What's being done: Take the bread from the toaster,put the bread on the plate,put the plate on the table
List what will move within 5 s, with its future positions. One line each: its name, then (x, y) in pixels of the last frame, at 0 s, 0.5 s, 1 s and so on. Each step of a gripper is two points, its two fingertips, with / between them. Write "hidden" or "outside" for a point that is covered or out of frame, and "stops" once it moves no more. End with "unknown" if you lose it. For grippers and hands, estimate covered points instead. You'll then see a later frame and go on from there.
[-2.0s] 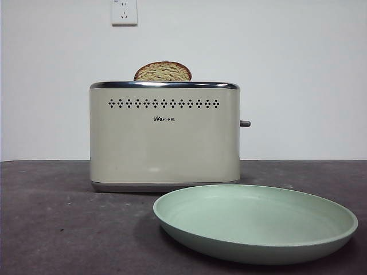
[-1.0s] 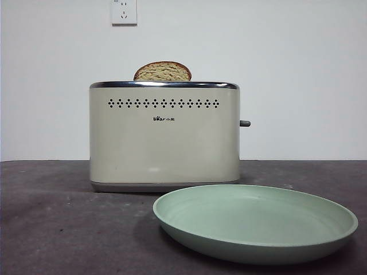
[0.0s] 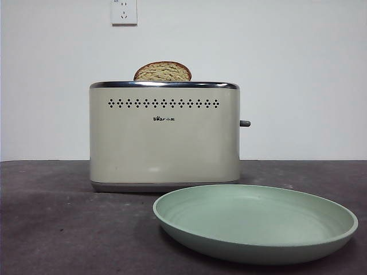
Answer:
slice of bread: (163, 109) (163, 109) (163, 109) (163, 109) (163, 109) (164, 109) (165, 93) (154, 36) (128, 0) (95, 3) (52, 44)
left gripper: outside (14, 11)/(29, 0) (64, 20)/(81, 0) (115, 32)/(134, 12) (143, 60)/(161, 48) (154, 78)/(167, 75) (159, 62)/(163, 62) (155, 18)/(159, 16) outside outside outside
right gripper: outside outside outside outside outside outside outside outside (366, 45)/(366, 58) (351, 83)/(366, 96) (330, 121)/(362, 133)

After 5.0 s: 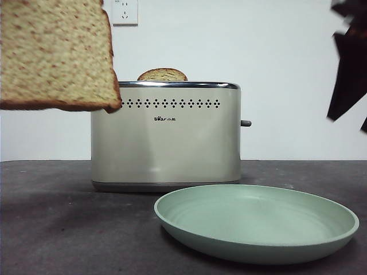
slice of bread: (53, 44) (44, 32) (45, 30) (55, 18) (76, 13) (112, 87) (124, 138) (126, 144) (128, 162) (141, 199) (148, 219)
pale green plate: (255, 223) (255, 223) (255, 223) (242, 222) (200, 188) (122, 161) (125, 160) (128, 165) (129, 174) (141, 203) (151, 223)
left gripper: outside outside outside outside outside (103, 43)/(114, 28) (110, 117)/(144, 79) (118, 113)/(148, 98) (111, 72)/(135, 65) outside outside
right gripper: (331, 119)/(364, 131) (302, 175)/(333, 185) (305, 213)/(318, 217) (297, 205)/(304, 208) (263, 163)/(270, 166) (209, 140)/(215, 144) (209, 140)/(216, 144) (213, 144)/(219, 147) (214, 150)/(220, 153) (219, 179)/(225, 181) (225, 206)/(231, 208)

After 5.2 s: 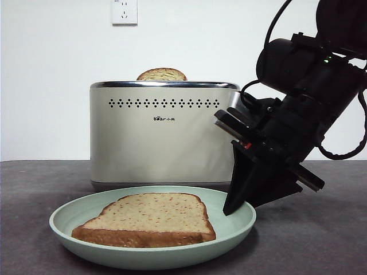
right gripper: (227, 214)/(232, 215) (231, 172)/(253, 182) (252, 30)/(271, 50) (248, 0)/(267, 20) stops

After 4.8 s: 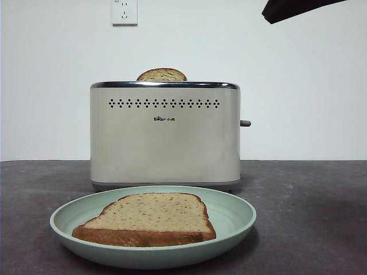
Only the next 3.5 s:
right gripper: (248, 0)/(268, 21) (248, 0)/(268, 21) (248, 0)/(268, 21) (248, 0)/(268, 21) outside (347, 0)/(365, 3) outside outside

